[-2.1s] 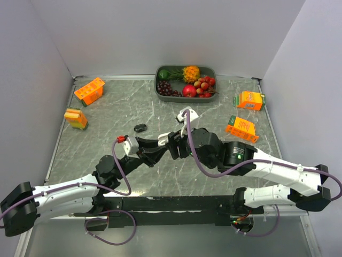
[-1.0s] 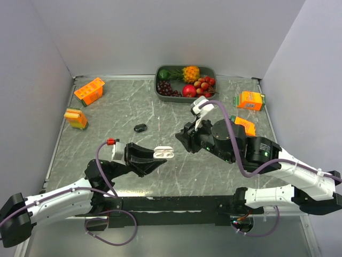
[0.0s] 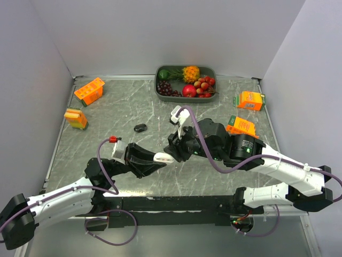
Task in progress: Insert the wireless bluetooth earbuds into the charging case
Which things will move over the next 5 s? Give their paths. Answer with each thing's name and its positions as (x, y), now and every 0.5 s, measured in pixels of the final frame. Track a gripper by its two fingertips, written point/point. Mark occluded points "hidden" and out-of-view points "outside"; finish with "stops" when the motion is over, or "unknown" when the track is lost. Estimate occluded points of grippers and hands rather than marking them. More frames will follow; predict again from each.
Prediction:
robot's left gripper: (165, 157)/(165, 163) (165, 157)/(165, 163) (164, 154)/(165, 160) (164, 155)/(165, 160) (166, 157)/(166, 162) (166, 158)/(166, 164) (167, 163)/(167, 169) stops
robot's right gripper: (164, 150)/(169, 144) (163, 152)/(168, 146) (164, 154)/(171, 143) (165, 156)/(173, 144) (165, 155)/(173, 144) (167, 150)/(176, 140) (173, 152)/(177, 144) (164, 169)/(166, 163) (164, 163)/(166, 158) (163, 163)/(164, 159) (163, 162)/(164, 160)

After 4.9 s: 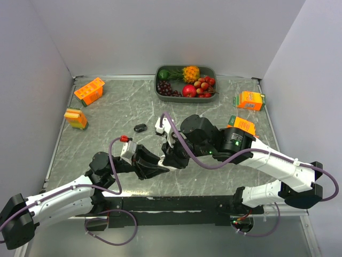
robot's right gripper: (163, 163)/(164, 160) (164, 161)/(164, 161) (164, 157)/(164, 157) (164, 157)/(164, 157) (163, 157)/(163, 157) (164, 156)/(164, 156) (165, 156)/(165, 156) (164, 160)/(169, 151) (169, 149)/(175, 140) (168, 151)/(175, 141) (175, 142)/(177, 140)

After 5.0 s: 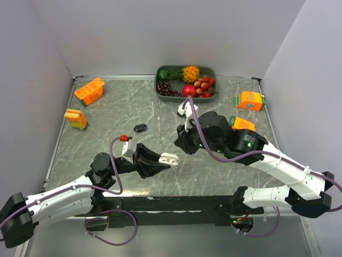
white earbud charging case: (169, 160) (169, 160) (169, 161) (169, 159) (168, 158) (162, 149) (165, 155) (166, 157) (166, 159) (168, 165) (169, 169)
robot's left gripper: (170, 160)/(170, 166) (169, 159)/(170, 165) (169, 159)/(170, 165) (170, 159)/(170, 164) (169, 156)/(170, 161) (164, 150)/(165, 155) (167, 155)/(168, 160) (167, 158)/(168, 164) (167, 158)/(168, 165) (168, 165)/(169, 172) (170, 170)/(170, 177)
robot's right gripper: (175, 142)/(177, 140) (171, 150)/(171, 149) (169, 153)/(169, 153) (167, 152)/(167, 152) (167, 149)/(168, 148) (167, 159)/(175, 147) (167, 157)/(175, 145) (168, 153)/(177, 142) (169, 154)/(178, 143) (180, 161)/(181, 153) (176, 173)/(176, 170)

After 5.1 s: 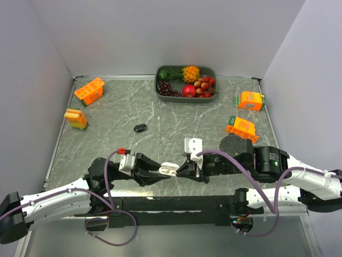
robot's right gripper: (176, 174)/(176, 172) (173, 172)/(173, 171) (172, 169)/(172, 166) (172, 166)/(172, 165) (172, 165)/(173, 163) (173, 164)/(173, 164) (177, 160)/(177, 160) (177, 164)/(178, 158) (164, 170)/(165, 166) (164, 169)/(166, 162) (166, 169)/(167, 162)

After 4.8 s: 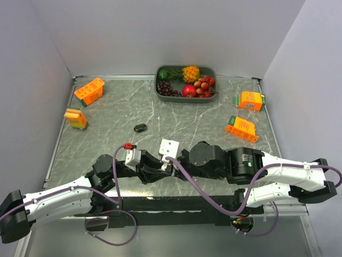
robot's right gripper: (166, 169)/(167, 162) (165, 168)/(167, 162) (167, 164)/(167, 164) (169, 162)/(169, 162) (170, 162)/(170, 162) (170, 161)/(170, 161) (169, 160)/(169, 160) (168, 162)/(168, 162) (168, 165)/(168, 165) (167, 169)/(169, 163) (176, 157)/(181, 146)

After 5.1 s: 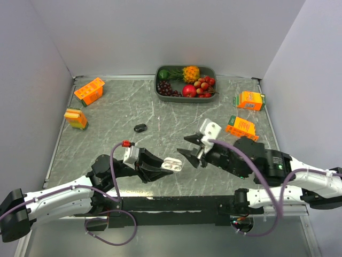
white earbud charging case: (172, 165) (171, 165) (171, 166) (171, 166) (170, 167) (169, 162) (167, 159) (168, 159) (170, 163) (171, 166) (171, 168)
robot's left gripper: (173, 165)/(173, 172) (173, 166)/(173, 172) (172, 165)/(172, 171) (172, 165)/(172, 171) (172, 165)/(172, 171) (171, 160)/(171, 166) (170, 158)/(171, 164) (170, 159)/(170, 165) (172, 163)/(173, 170) (172, 165)/(173, 172) (172, 167)/(172, 175)
robot's right gripper: (175, 149)/(182, 138) (171, 150)/(178, 141) (168, 157)/(174, 147) (168, 159)/(173, 149) (167, 159)/(172, 149) (162, 167)/(166, 156) (167, 162)/(173, 150) (169, 159)/(175, 148) (172, 158)/(178, 146) (179, 159)/(182, 149) (168, 169)/(169, 164)

